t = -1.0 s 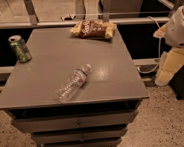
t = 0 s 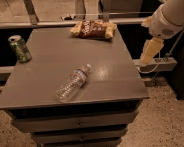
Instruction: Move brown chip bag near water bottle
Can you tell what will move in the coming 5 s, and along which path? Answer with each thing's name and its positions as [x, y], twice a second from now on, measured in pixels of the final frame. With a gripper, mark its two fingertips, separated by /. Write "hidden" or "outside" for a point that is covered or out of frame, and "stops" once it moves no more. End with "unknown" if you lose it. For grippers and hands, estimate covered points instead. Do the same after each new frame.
brown chip bag: [94, 30] [94, 30] [94, 30] [94, 30] [94, 30] [94, 30] [94, 30] [93, 29] [93, 29] [94, 28] [97, 28]
robot gripper with yellow fingers: [142, 65]/[142, 24] [133, 55]/[137, 19] [132, 55]/[138, 18] [123, 50]/[133, 18] [114, 43]/[127, 16] [106, 38]/[120, 15] [100, 37]/[114, 16] [96, 36]/[108, 18] [97, 34]/[104, 24] [101, 29]/[104, 24] [104, 25]/[107, 20]

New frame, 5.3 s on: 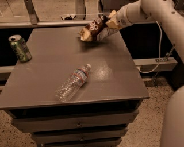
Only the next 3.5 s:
brown chip bag: [99, 28] [98, 35] [96, 41] [95, 46] [95, 49] [95, 49] [96, 50] [96, 51]
robot gripper with yellow fingers: [106, 23]/[109, 18] [105, 30]/[108, 24] [103, 37]/[106, 31] [102, 42]/[105, 36] [102, 46]/[106, 40] [102, 52]/[111, 37] [101, 58]/[115, 35] [105, 62]/[123, 33]

